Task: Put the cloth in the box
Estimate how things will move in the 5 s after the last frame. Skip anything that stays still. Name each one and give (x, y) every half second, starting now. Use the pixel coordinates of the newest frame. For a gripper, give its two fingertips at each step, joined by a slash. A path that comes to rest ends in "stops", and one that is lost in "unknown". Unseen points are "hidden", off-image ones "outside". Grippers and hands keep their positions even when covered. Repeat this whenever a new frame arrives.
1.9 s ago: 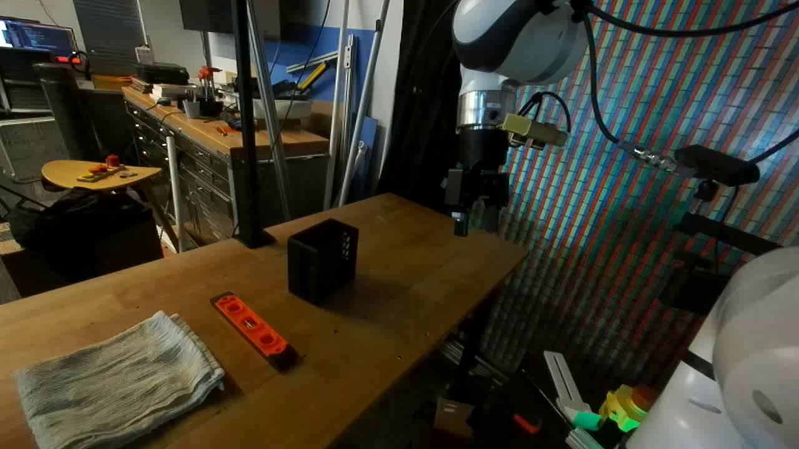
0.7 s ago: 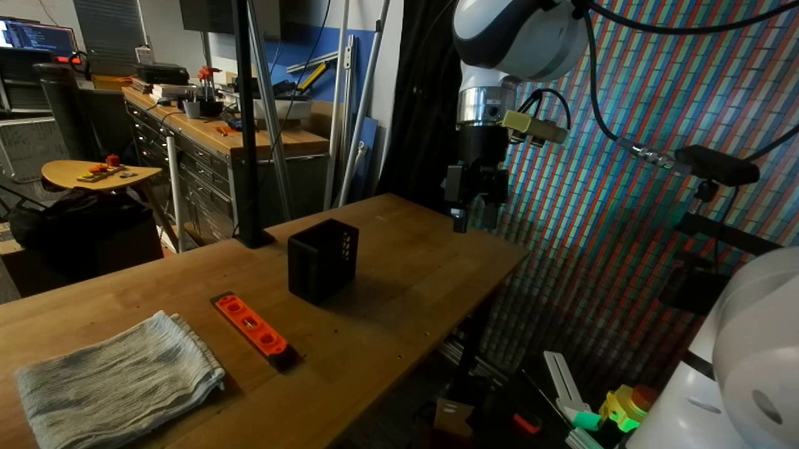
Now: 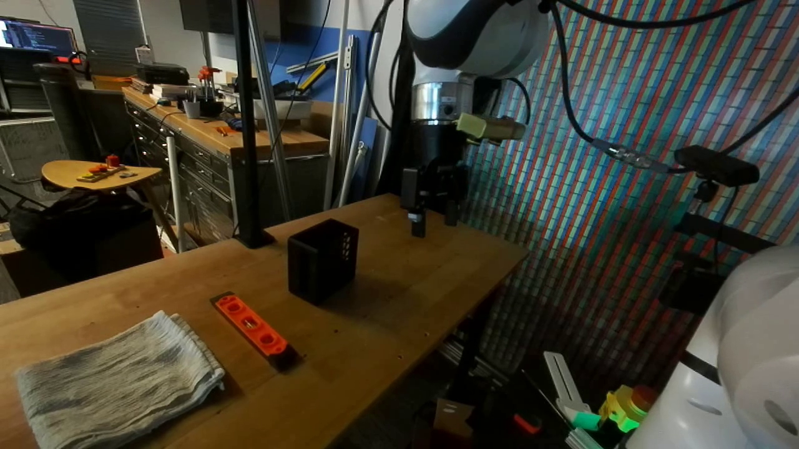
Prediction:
white cloth: (120, 380) (120, 380) (120, 380) (120, 380) (120, 380) (120, 380) (123, 383) (151, 370) (180, 332) (214, 293) (257, 260)
gripper: (450, 225)/(421, 235) (359, 231)/(324, 254) (283, 231)/(245, 257) (215, 252)/(172, 283) (173, 293)/(124, 331) (147, 338)/(94, 384) (157, 359)/(107, 407) (174, 362)/(151, 385) (208, 336)/(203, 342) (224, 260)/(219, 264) (287, 209)/(283, 212)

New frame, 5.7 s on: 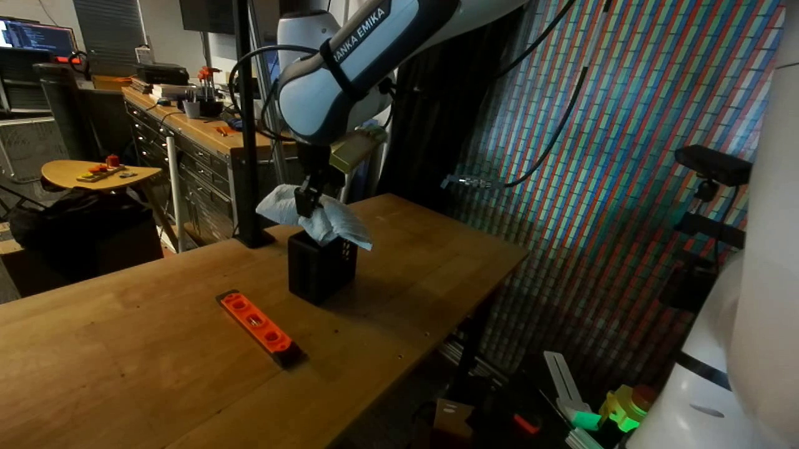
white cloth: (315, 216) (317, 223) (320, 230) (319, 233) (311, 235) (308, 238) stops
gripper: (327, 212)/(324, 215) (336, 237)/(333, 241) (332, 247)/(329, 250) (331, 248)/(327, 251) (333, 240)/(316, 255) (329, 227)/(305, 250) (336, 202)/(313, 225) (334, 198)/(316, 216) (327, 215)/(322, 219) (316, 241)/(316, 241) (312, 258)/(311, 258)

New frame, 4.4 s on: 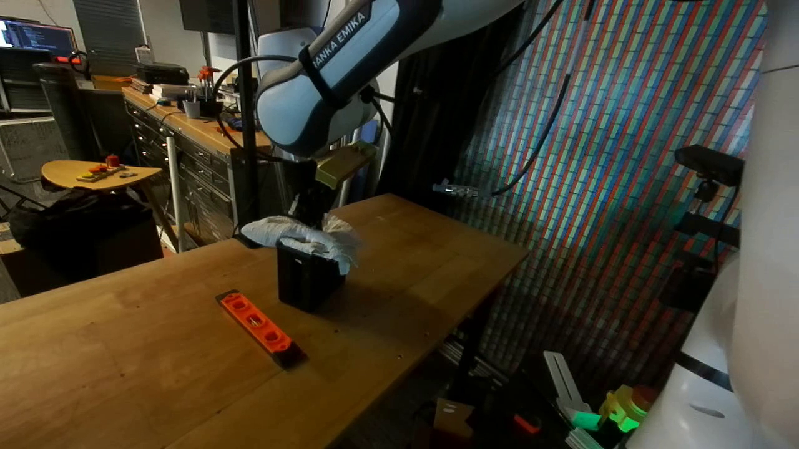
white cloth: (306, 239) (308, 242) (306, 245) (301, 248) (295, 250) stops
black box: (311, 268) (310, 268) (308, 269) (303, 271) (297, 273) stops
gripper: (319, 234)/(318, 235) (312, 256)/(312, 257) (310, 268)/(309, 268) (302, 274)/(302, 274) (297, 275)/(297, 275) (294, 266)/(294, 266) (296, 241)/(295, 242) (289, 214)/(288, 215) (272, 193)/(271, 194) (263, 205)/(263, 206) (272, 217)/(271, 218)

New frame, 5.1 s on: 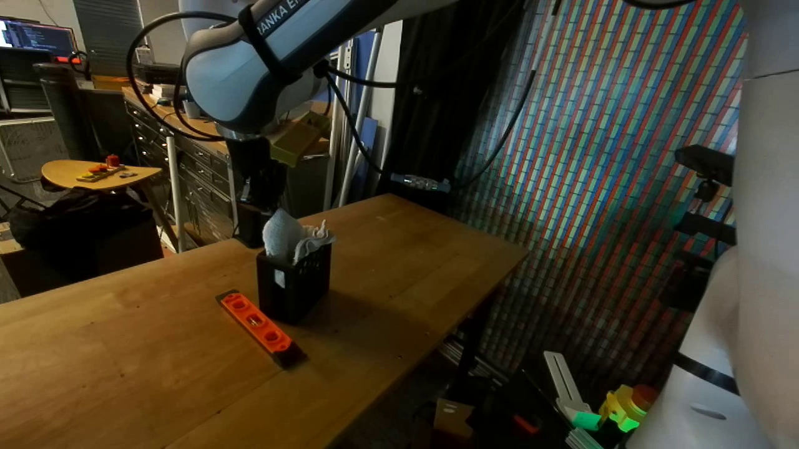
white cloth: (293, 249) (295, 253) (296, 257) (296, 265) (296, 277) stops
gripper: (275, 220)/(275, 220) (286, 233)/(285, 234) (293, 246)/(292, 247) (297, 261)/(296, 261) (299, 282)/(298, 283) (295, 285)/(294, 285) (297, 276)/(296, 277) (294, 242)/(293, 243) (292, 247)/(291, 248) (299, 257)/(298, 257) (306, 257)/(305, 258)

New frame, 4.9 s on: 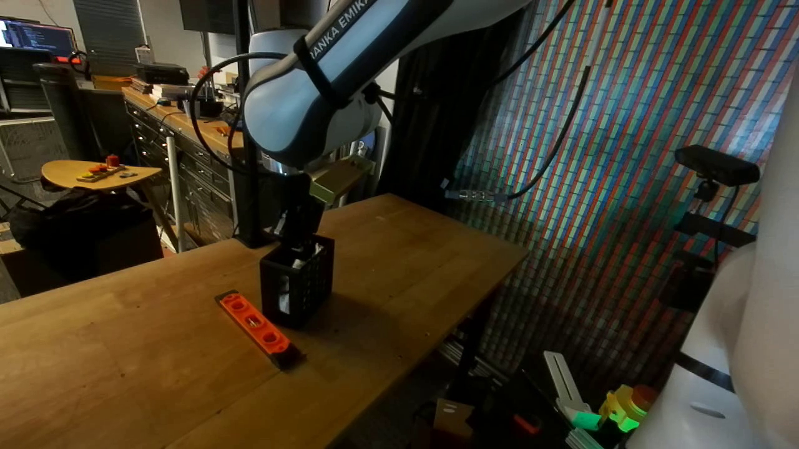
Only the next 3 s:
gripper: (304, 257)/(304, 258) (314, 265)/(314, 265) (309, 278)/(309, 279) (304, 276)/(303, 276) (301, 277)/(300, 278) (300, 251)/(299, 251) (314, 217)/(307, 224)

